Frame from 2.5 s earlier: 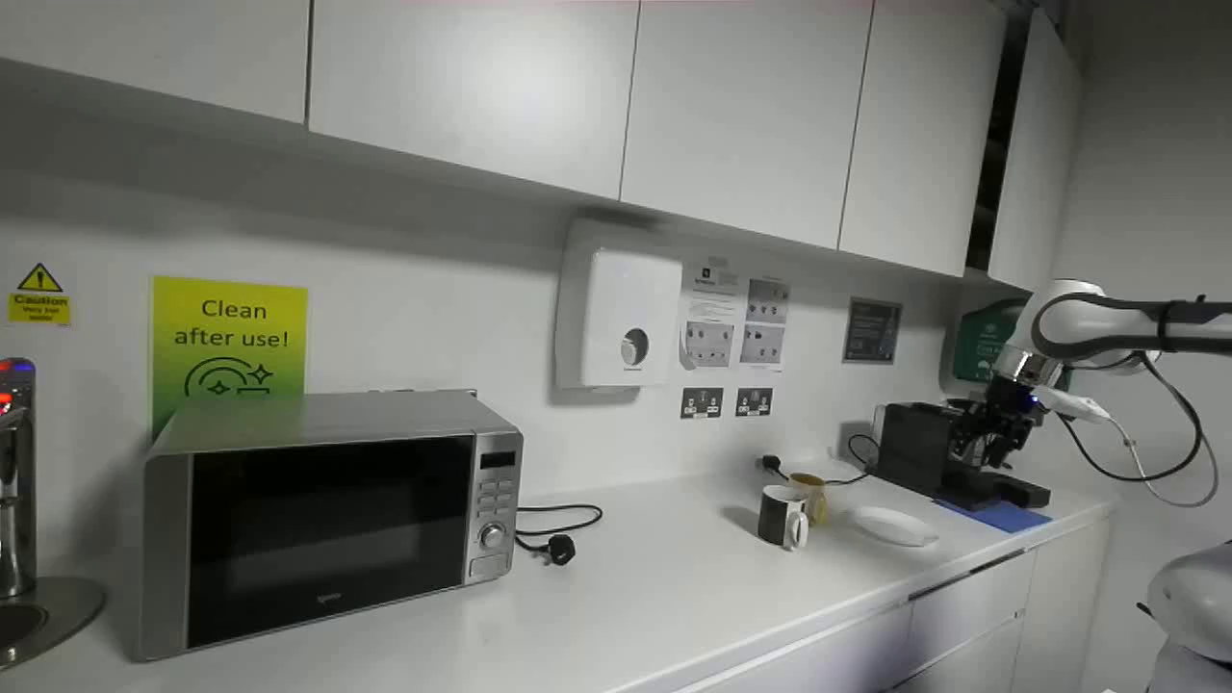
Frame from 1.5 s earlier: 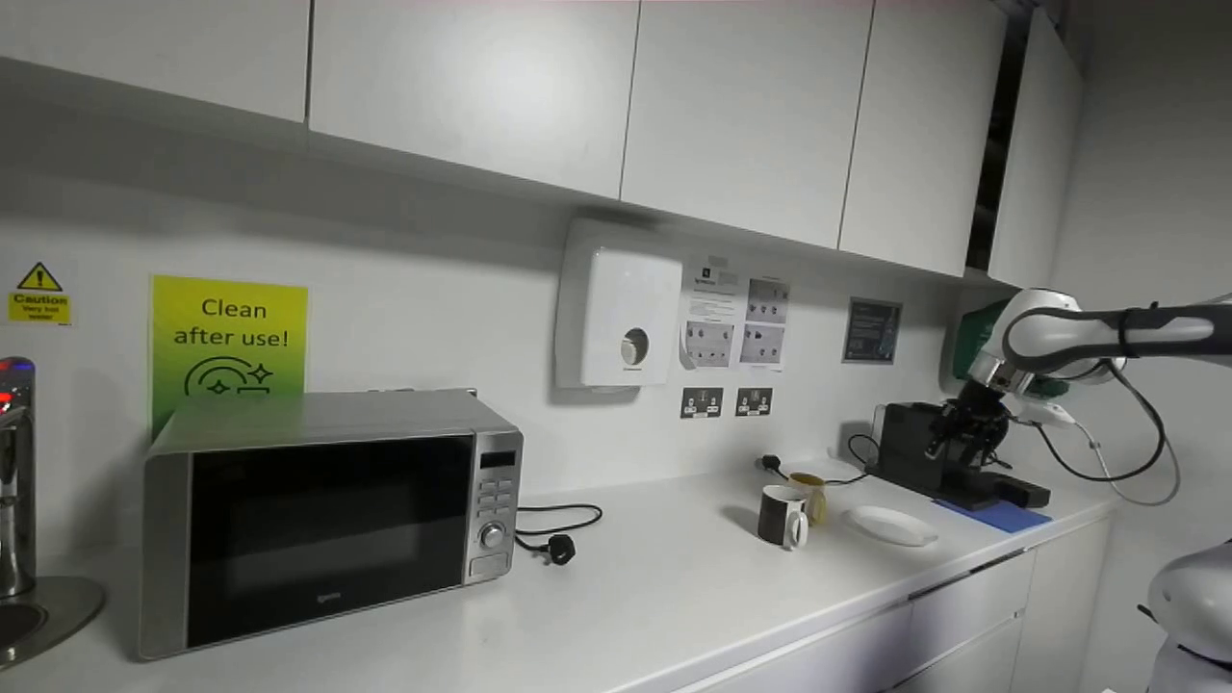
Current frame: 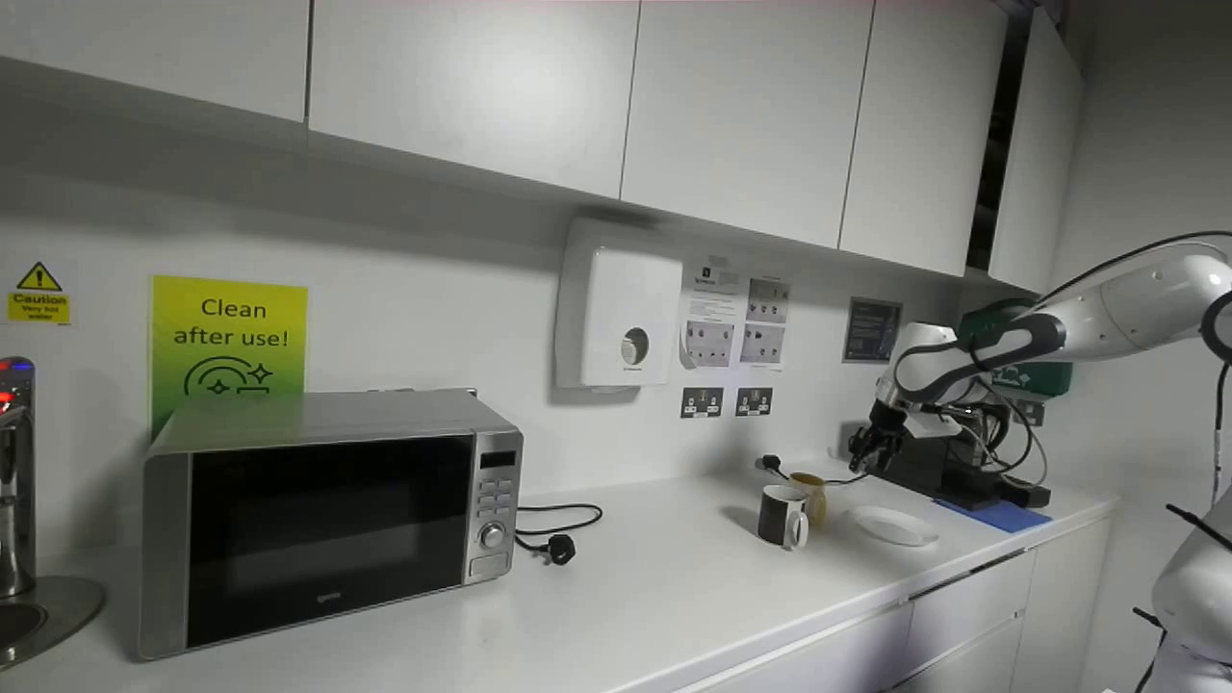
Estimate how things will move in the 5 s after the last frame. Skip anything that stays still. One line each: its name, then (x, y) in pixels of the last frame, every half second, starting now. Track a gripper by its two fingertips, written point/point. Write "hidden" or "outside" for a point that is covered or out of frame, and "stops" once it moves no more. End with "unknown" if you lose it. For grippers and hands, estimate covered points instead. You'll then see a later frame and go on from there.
gripper: (880, 469)/(855, 472) (860, 475)/(832, 477) (852, 481)/(822, 481) (847, 485)/(815, 483) (848, 487)/(817, 485) (857, 490)/(822, 487) (855, 490)/(820, 487) (845, 495)/(811, 493) (832, 498)/(814, 497) (826, 498)/(819, 498) (829, 496)/(823, 497)

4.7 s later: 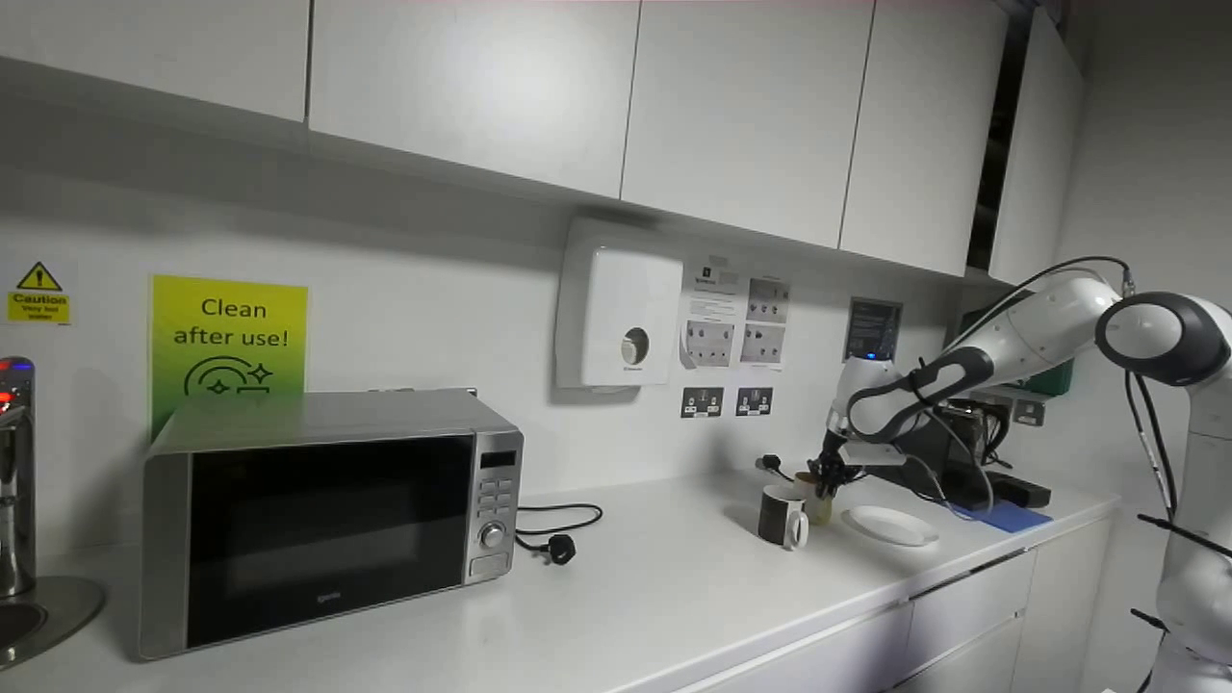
white mug with yellow interior: (814, 499) (818, 496) (818, 493) (815, 490) (825, 483) (836, 476) (837, 473) (833, 472) (823, 472) (810, 470) (801, 468)
gripper: (827, 498)/(820, 498) (832, 494)/(827, 496) (835, 490)/(830, 491) (831, 488)/(826, 490) (841, 476)/(837, 479) (857, 471)/(854, 474) (863, 469)/(860, 472) (857, 468)/(854, 472) (845, 466)/(843, 471) (831, 462)/(830, 467) (820, 458)/(819, 464)

